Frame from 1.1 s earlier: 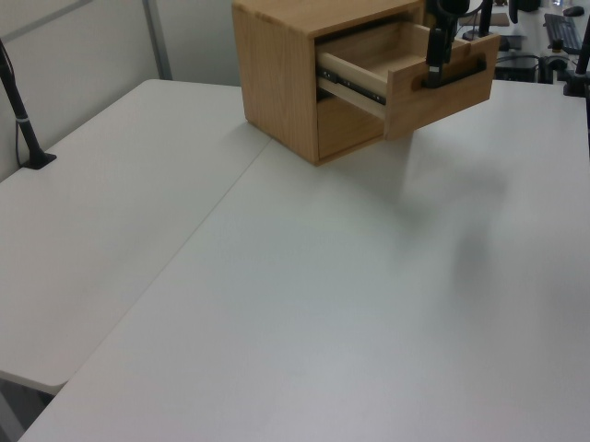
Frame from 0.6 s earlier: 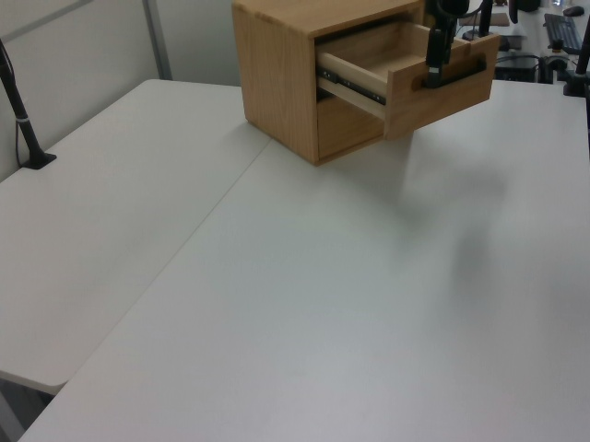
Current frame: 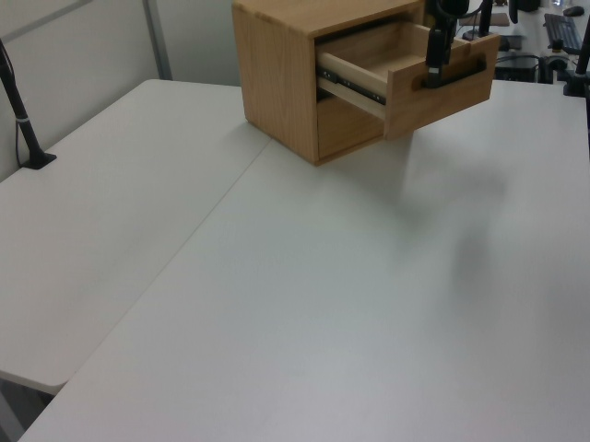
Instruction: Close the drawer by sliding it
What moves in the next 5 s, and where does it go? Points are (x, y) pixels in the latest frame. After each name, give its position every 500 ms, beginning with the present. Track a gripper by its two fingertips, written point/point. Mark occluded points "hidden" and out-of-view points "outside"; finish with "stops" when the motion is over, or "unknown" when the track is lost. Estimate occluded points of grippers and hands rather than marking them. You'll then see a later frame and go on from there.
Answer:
wooden drawer with black handle: (407, 74) (407, 74) (407, 74) (407, 74) (403, 71) (376, 60) (348, 48) (339, 44) stops
gripper: (443, 64)/(434, 84) (446, 66)/(438, 86) (483, 60)/(476, 80) (497, 76)/(489, 83) (468, 83)/(468, 83) (435, 76)/(435, 76) (387, 54)/(387, 54) (389, 49)/(386, 50) (436, 38)/(414, 47) (456, 50)/(432, 68) (450, 53)/(441, 73)

